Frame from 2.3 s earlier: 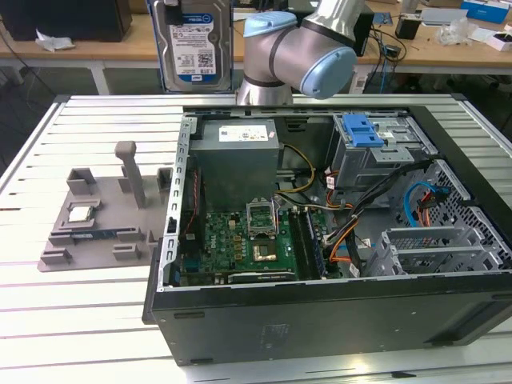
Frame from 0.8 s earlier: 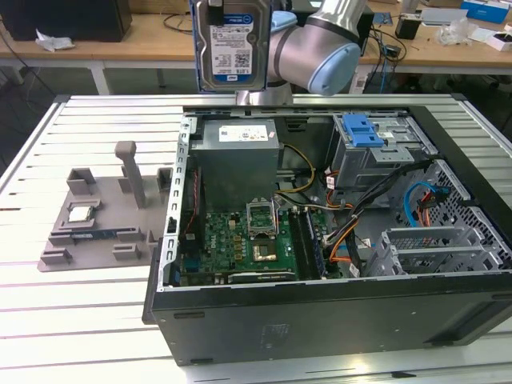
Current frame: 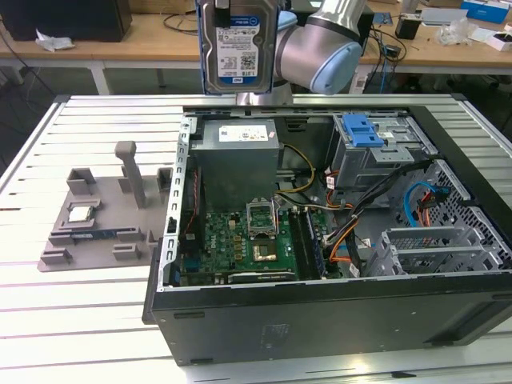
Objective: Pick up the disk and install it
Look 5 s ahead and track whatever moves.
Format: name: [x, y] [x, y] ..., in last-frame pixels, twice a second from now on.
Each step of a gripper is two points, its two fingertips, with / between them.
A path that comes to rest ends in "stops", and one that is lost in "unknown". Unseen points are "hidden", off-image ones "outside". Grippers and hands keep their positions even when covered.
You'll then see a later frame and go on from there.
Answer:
hard drive in blue caddy: [238, 43] [238, 45] [239, 48] [239, 50] [240, 52] [240, 55] [240, 58] [241, 62] [241, 65] [242, 68] [242, 71]
black two-finger gripper: [222, 26]/[222, 21] [222, 28]/[222, 22] [223, 30]/[223, 25] [223, 33]/[223, 27] [223, 36]/[223, 30] [223, 38]/[223, 33] [223, 42]/[223, 36] [223, 46]/[223, 39] [224, 49]/[224, 42] [224, 52]/[224, 46] [224, 55]/[224, 48]

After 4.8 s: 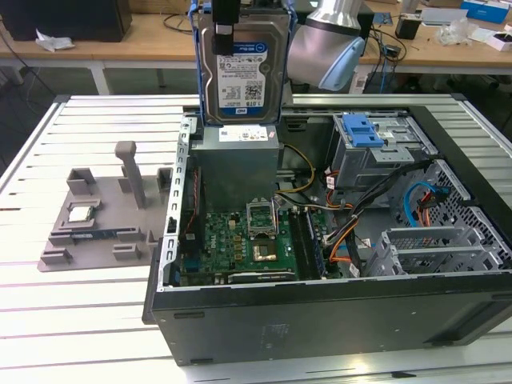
hard drive in blue caddy: [242, 70] [242, 72] [242, 74] [242, 77] [243, 79] [243, 81] [243, 83] [243, 85] [244, 87] [244, 89] [245, 93]
black two-finger gripper: [224, 54]/[224, 47] [224, 56]/[224, 49] [224, 59]/[224, 52] [224, 62]/[224, 54] [224, 64]/[224, 57] [224, 66]/[224, 59] [224, 68]/[224, 61] [224, 70]/[224, 63] [224, 73]/[224, 65] [225, 75]/[225, 67] [225, 78]/[225, 70]

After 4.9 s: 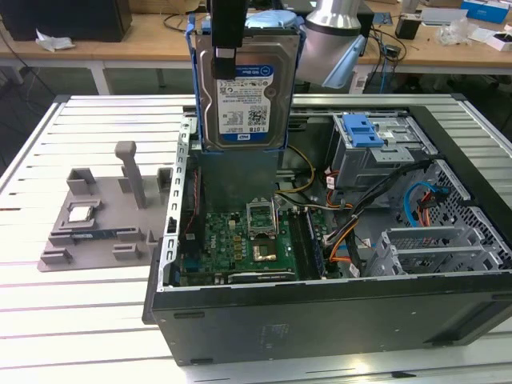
hard drive in blue caddy: [245, 92] [245, 95] [245, 100] [246, 105] [246, 109] [246, 113] [247, 119] [247, 123] [248, 129] [248, 134] [249, 143]
black two-finger gripper: [225, 78]/[225, 70] [225, 82]/[225, 74] [225, 86]/[225, 78] [225, 90]/[225, 82] [225, 95]/[225, 86] [225, 99]/[225, 90] [225, 105]/[225, 96] [225, 110]/[225, 101] [225, 116]/[225, 106] [225, 122]/[225, 111] [225, 132]/[225, 121]

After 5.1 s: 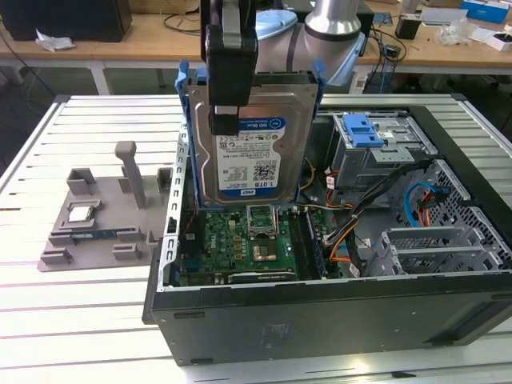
hard drive in blue caddy: [249, 145] [253, 153] [275, 155] [294, 156] [308, 156] [322, 157] [336, 157] [349, 157] [362, 158] [377, 164] [391, 171]
black two-finger gripper: [226, 134]/[226, 122] [228, 143]/[228, 131] [251, 146]/[251, 134] [270, 147]/[269, 135] [285, 147]/[284, 135] [301, 148]/[298, 136] [316, 149]/[313, 137] [331, 149]/[328, 137] [346, 150]/[342, 138] [361, 157]/[357, 144] [378, 164]/[373, 151]

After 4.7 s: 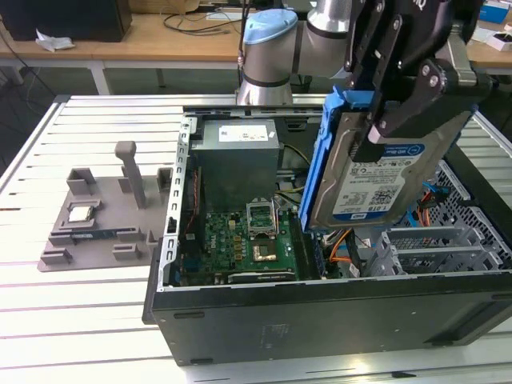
hard drive in blue caddy: [382, 168] [398, 173] [419, 174] [443, 174] [462, 175] [478, 175] [480, 175] [482, 174] [485, 174] [483, 178] [479, 184]
black two-finger gripper: [366, 161]/[362, 148] [385, 166]/[380, 153] [410, 168]/[404, 156] [438, 169]/[431, 156] [460, 169]/[452, 156] [477, 169]/[469, 156] [480, 169]/[471, 156] [483, 168]/[474, 156] [486, 168]/[477, 155] [484, 172]/[475, 160] [478, 180]/[470, 167]

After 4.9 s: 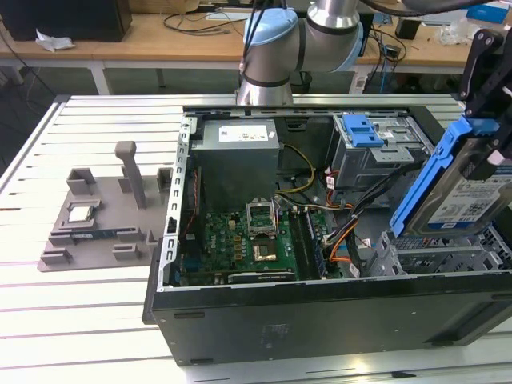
hard drive in blue caddy: [479, 183] [477, 189] [474, 194] [469, 201] [464, 208] [458, 216] [456, 220] [447, 231] [427, 254] [423, 259] [423, 259]
black two-finger gripper: [479, 178]/[470, 166] [475, 185]/[467, 173] [471, 191]/[463, 178] [464, 200]/[456, 187] [457, 209]/[450, 196] [450, 218]/[443, 205] [447, 222]/[440, 209] [446, 224]/[436, 210] [447, 225]/[430, 206] [443, 221]/[433, 208] [439, 215]/[438, 213]

